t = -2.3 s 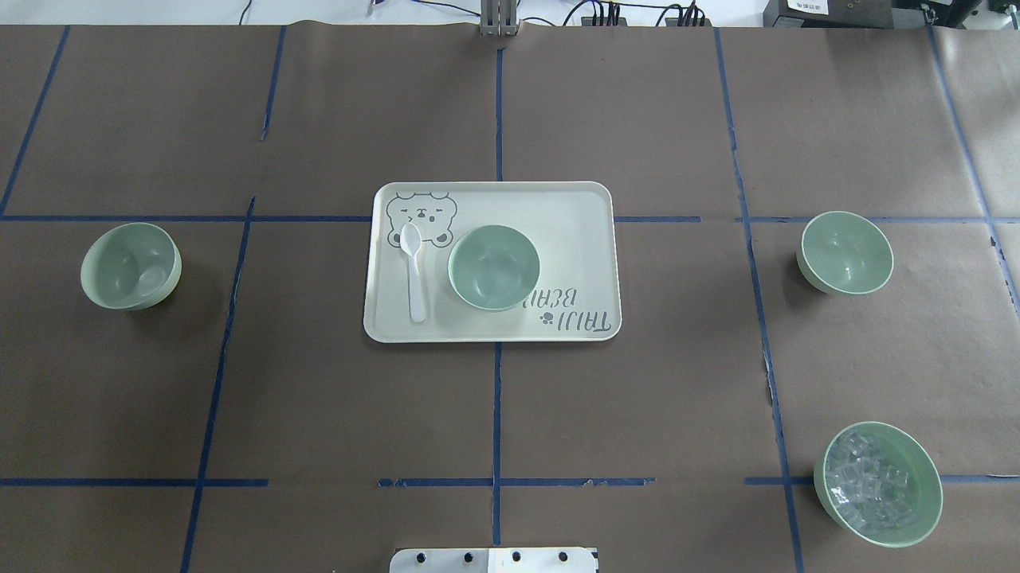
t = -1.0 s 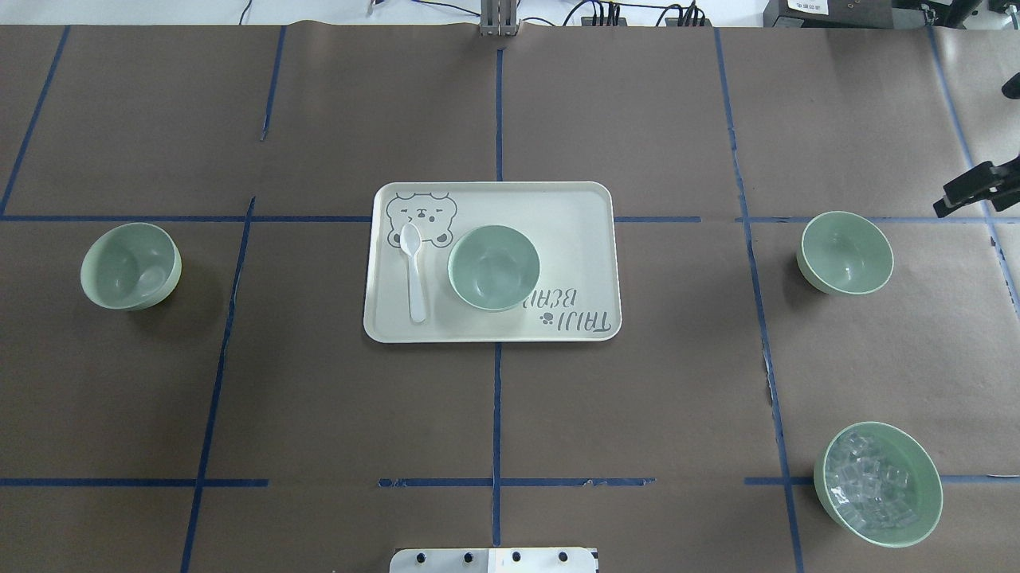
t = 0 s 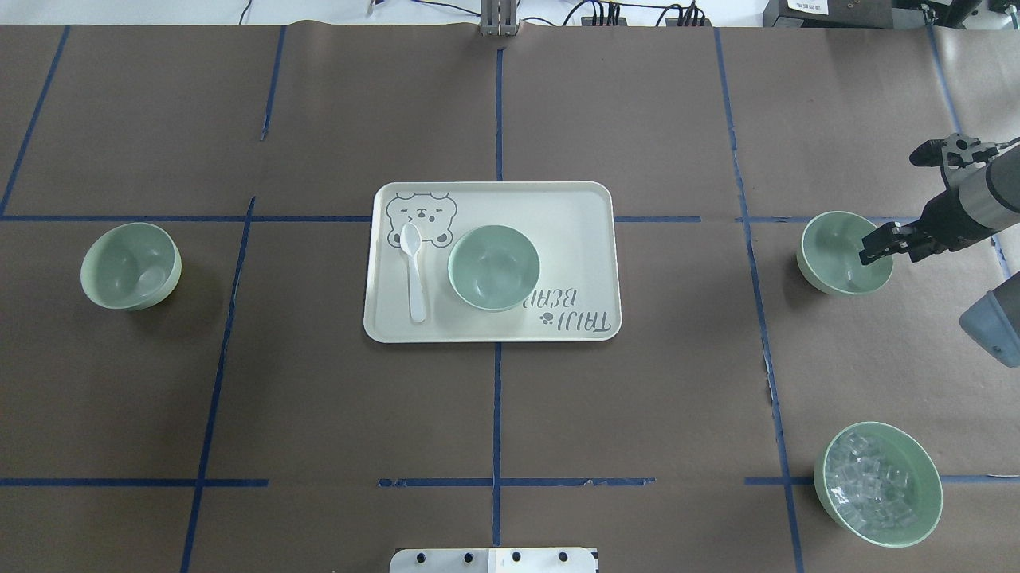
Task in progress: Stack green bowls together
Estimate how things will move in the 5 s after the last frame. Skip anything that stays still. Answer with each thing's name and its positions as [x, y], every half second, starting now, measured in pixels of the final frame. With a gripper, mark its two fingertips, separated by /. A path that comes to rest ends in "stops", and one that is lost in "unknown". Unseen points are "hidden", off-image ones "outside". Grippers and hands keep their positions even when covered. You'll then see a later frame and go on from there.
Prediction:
empty green bowl: [845, 253] [839, 256] [749, 232] [578, 244] [500, 247] [485, 249] [487, 251] [488, 254] [491, 258] stops
robot's left gripper: outside outside outside outside outside outside outside outside outside outside/[6, 234] [10, 254]/[64, 257]
robot's right gripper: [861, 259]/[910, 256] [867, 260]/[876, 259] [796, 237]/[799, 238] [612, 258]/[615, 259] [528, 265]/[531, 266] [527, 270]/[530, 271] [526, 270]/[529, 272] [529, 270]/[532, 271] [514, 258]/[551, 273] [613, 195]/[667, 223] [704, 194]/[758, 216]

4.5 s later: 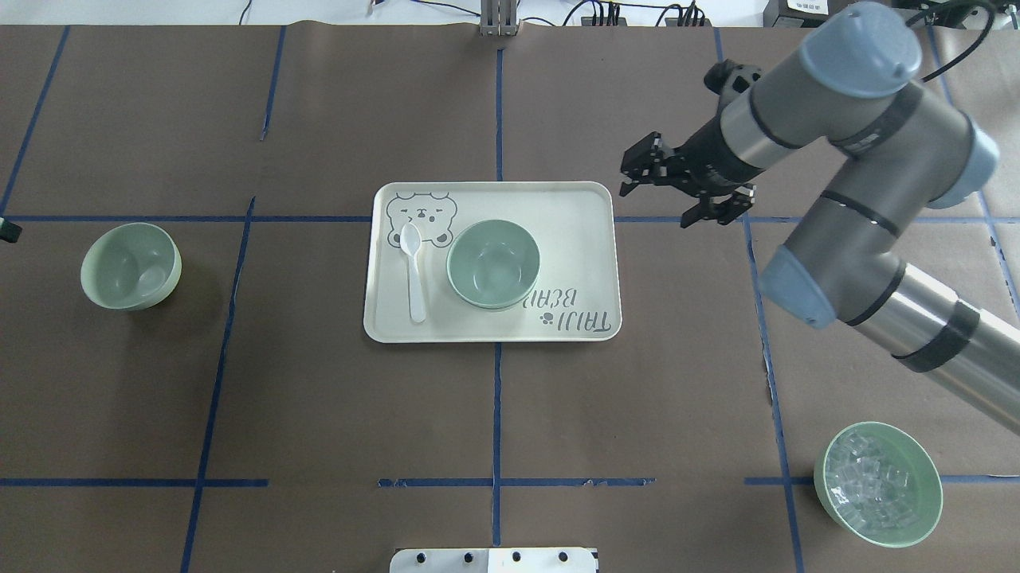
empty green bowl: [131, 266] [131, 266] [133, 270] [136, 274] [141, 277] [221, 215] [391, 232] [487, 245] [493, 243] [493, 247] [491, 256]
robot's left gripper: outside/[11, 235] [11, 255]/[65, 257] [51, 264]/[102, 269] [84, 278]/[123, 283] [111, 281]/[118, 282] [181, 230]/[185, 230] [386, 257]/[390, 256] [451, 273]/[454, 272] [454, 266]/[457, 264] [446, 278]/[475, 265] [348, 249]/[404, 234]
robot's right gripper: [621, 194]/[676, 222] [705, 194]/[760, 217] [711, 196]/[765, 219] [711, 196]/[765, 219] [711, 197]/[765, 219] [713, 196]/[768, 219] [761, 200]/[815, 217] [784, 209]/[838, 223] [785, 210]/[839, 224] [785, 211]/[840, 225] [810, 194]/[865, 207]

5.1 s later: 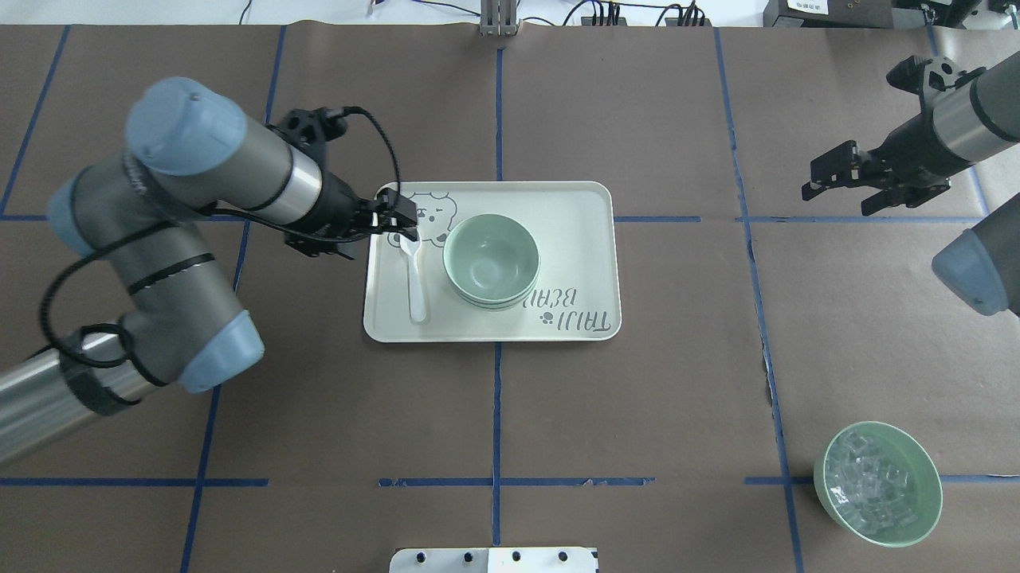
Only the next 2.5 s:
robot's left gripper: [310, 241]/[367, 229] [47, 196]/[100, 210] outside outside outside outside
robot's right gripper: [826, 188]/[880, 201] [961, 160]/[1017, 164] outside outside outside outside

